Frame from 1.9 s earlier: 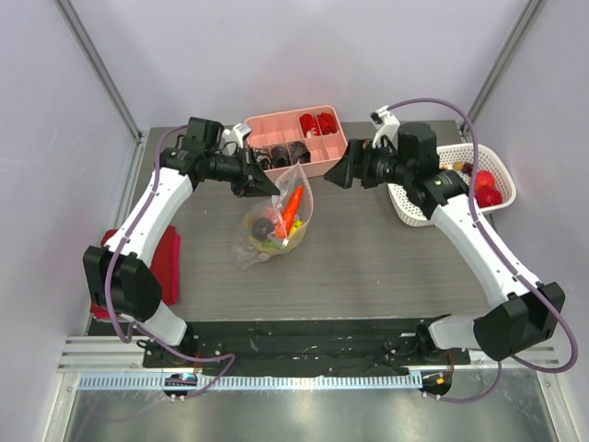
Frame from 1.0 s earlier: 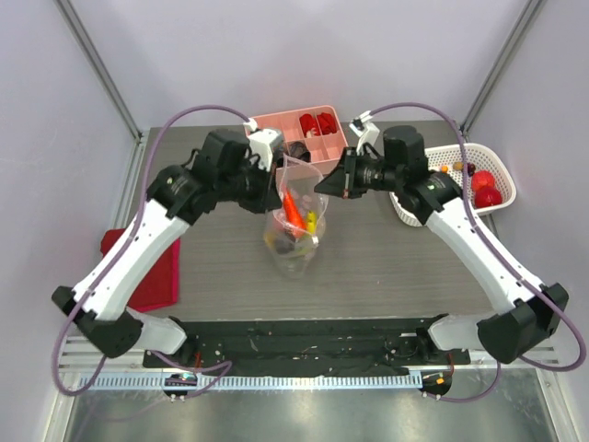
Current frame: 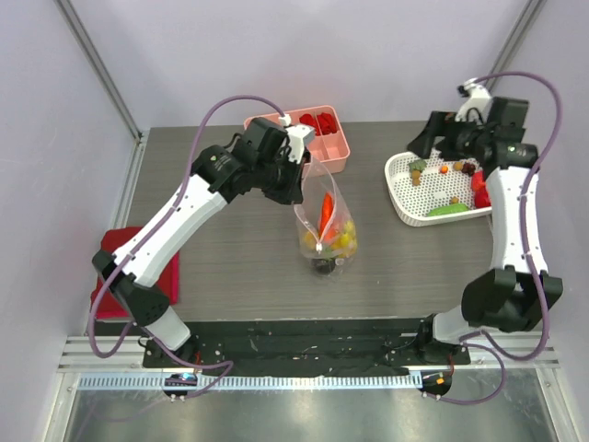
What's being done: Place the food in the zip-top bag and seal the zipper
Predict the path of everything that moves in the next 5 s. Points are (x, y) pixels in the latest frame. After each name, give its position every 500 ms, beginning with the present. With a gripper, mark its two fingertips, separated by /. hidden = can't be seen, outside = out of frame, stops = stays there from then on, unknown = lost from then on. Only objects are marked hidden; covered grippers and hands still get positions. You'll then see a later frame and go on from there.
clear zip-top bag: (326, 222) (332, 222) (332, 222) (332, 222) (332, 222) (330, 222) (329, 222) (328, 222) (326, 221) (318, 220) (309, 219)
red tomato: (488, 196) (488, 196) (487, 196) (486, 197) (463, 181) (426, 135) (342, 156) (321, 200) (314, 232) (302, 240) (293, 242)
small brown ball: (454, 200) (454, 200) (454, 200) (454, 200) hidden (443, 187) (441, 187) hidden hidden hidden hidden
robot's right gripper: (407, 148)/(433, 147) (460, 183)/(488, 181) (474, 199)/(503, 193) (471, 200)/(500, 193) (460, 194)/(484, 189) (423, 135)/(445, 131) (339, 156)/(351, 142) (323, 191)/(337, 178) (330, 200)/(352, 176) (406, 154)/(437, 147) (439, 196)/(467, 194)

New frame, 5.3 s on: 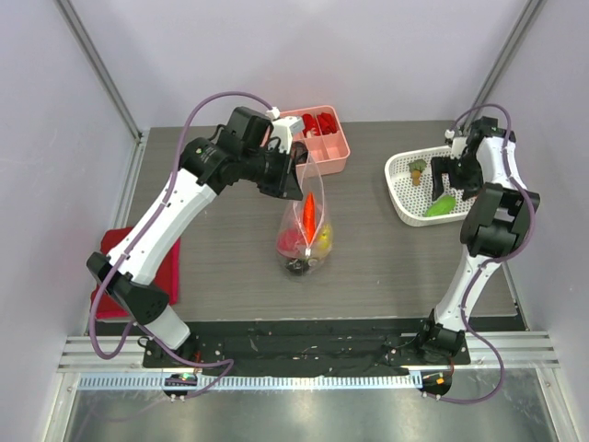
green cucumber: (441, 206) (434, 204) (431, 203) (421, 154) (347, 157) (312, 180) (312, 197) (312, 217) (312, 222) stops
small brown ball: hidden (439, 185) (427, 176) (424, 176) (426, 178) hidden (426, 179) stops
robot's right gripper: (434, 200)/(462, 200) (425, 200)/(447, 203) (428, 196)/(441, 199) (427, 143)/(440, 144) (348, 133)/(357, 121) (302, 171)/(310, 156) (308, 188)/(317, 175) (337, 147)/(359, 137) (428, 152)/(459, 146) (465, 183)/(493, 172) (465, 186)/(491, 175)

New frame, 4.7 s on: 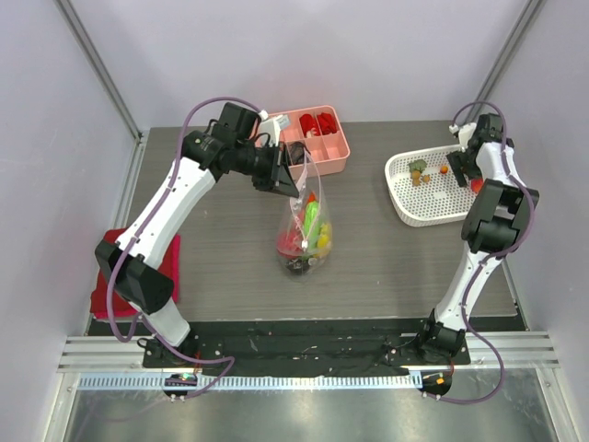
clear zip-top bag: (305, 219) (305, 219) (304, 219) (302, 219) (303, 220) (306, 221) (306, 222) (300, 232) (296, 209) (295, 181) (286, 190)
red tomato: (290, 243) (290, 243) (289, 243) (288, 243) (288, 243) (291, 242) (289, 246) (283, 264) (284, 237) (287, 203) (272, 212)
green cucumber: (312, 223) (311, 224) (310, 224) (309, 226) (310, 226) (313, 225) (310, 231) (301, 239) (300, 212) (301, 180) (295, 197)
red-orange apple: (482, 182) (480, 181) (471, 179) (398, 131) (334, 146) (304, 175) (310, 206) (283, 240) (282, 212) (283, 180) (277, 189)
robot's left gripper: (298, 194)/(298, 194) (298, 195)/(298, 195) (297, 195)/(297, 195) (291, 198)/(291, 198) (293, 196)/(293, 196) (297, 193)/(297, 193) (292, 196)/(292, 196) (283, 213)/(283, 213) (280, 168)/(280, 168) (274, 167)/(275, 167) (274, 170)/(274, 169)
robot's right gripper: (465, 185)/(492, 175) (466, 186)/(492, 175) (465, 183)/(482, 176) (390, 122)/(408, 111) (326, 165)/(336, 151) (304, 181)/(311, 167) (309, 206)/(326, 183) (316, 194)/(334, 166) (334, 209)/(355, 180) (329, 211)/(350, 186) (317, 218)/(335, 194)

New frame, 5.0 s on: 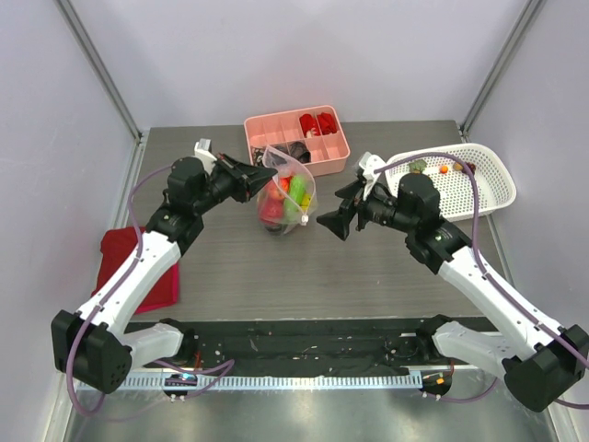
clear zip-top bag: (286, 190) (285, 189) (283, 195) (300, 229) (301, 236) (301, 243) (296, 244) stops
red tomato: (272, 212) (272, 212) (274, 218) (302, 256) (306, 259) (304, 263) (302, 263) (300, 265) (303, 265) stops
green cucumber: (294, 197) (295, 196) (292, 201) (306, 226) (301, 230) (304, 236) (297, 236) (296, 237) stops
red-orange apple: (277, 189) (277, 189) (273, 192) (286, 233) (284, 243) (284, 246) (279, 248) (277, 250) (278, 253) stops
robot's left gripper: (274, 169)/(274, 169) (276, 165)/(276, 165) (269, 167)/(270, 161) (218, 163)/(239, 191) (284, 201)/(287, 244) (300, 201)/(302, 225) (291, 217)/(291, 218) (290, 220)/(291, 221) (289, 219)/(289, 220) (303, 196)/(305, 214) (333, 218)/(332, 234)
robot's right gripper: (317, 218)/(335, 194) (292, 205)/(314, 190) (299, 194)/(299, 194) (309, 205)/(309, 205) (316, 215)/(316, 215) (322, 222)/(322, 222) (334, 245)/(342, 205) (324, 236)/(330, 222) (326, 223)/(326, 222) stops

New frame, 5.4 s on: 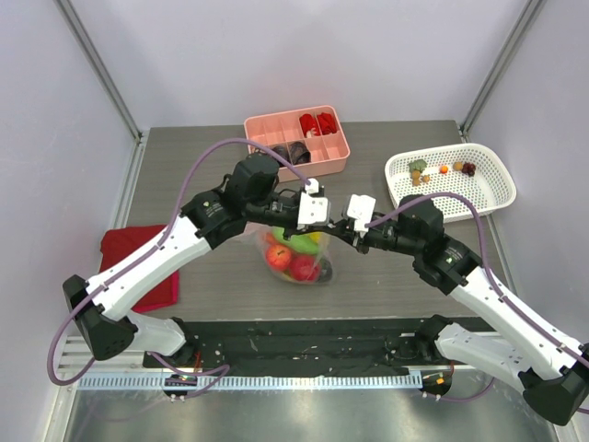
clear zip-top bag: (294, 247) (296, 246) (297, 246) (298, 247) (299, 243) (301, 247) (303, 218) (300, 206) (298, 224) stops
red tomato: (305, 268) (307, 268) (310, 267) (314, 268) (315, 267) (314, 268) (311, 243) (312, 221) stops
green cucumber: (296, 241) (298, 240) (300, 240) (302, 241) (305, 239) (306, 240) (305, 215) (303, 201) (306, 232) (303, 239) (302, 238)
red-orange apple: (279, 257) (281, 257) (285, 259) (288, 261) (289, 258) (288, 260) (287, 231) (290, 219) stops
robot's left gripper: (332, 225)/(332, 228) (305, 218)/(305, 220) (259, 215)/(260, 218) (235, 228)/(236, 230) (235, 206)/(246, 233) (278, 202)/(283, 229) (296, 196)/(296, 196) (295, 176)/(295, 177) (288, 260)/(294, 274) (248, 194)/(269, 216) (197, 215)/(227, 220)
robot's right gripper: (326, 227)/(326, 227) (330, 226)/(330, 226) (336, 223)/(336, 223) (341, 223)/(341, 223) (340, 223)/(340, 223) (338, 225)/(338, 225) (331, 229)/(348, 198) (336, 193)/(364, 164) (338, 212)/(364, 186) (356, 206)/(386, 189) (379, 214)/(411, 209)

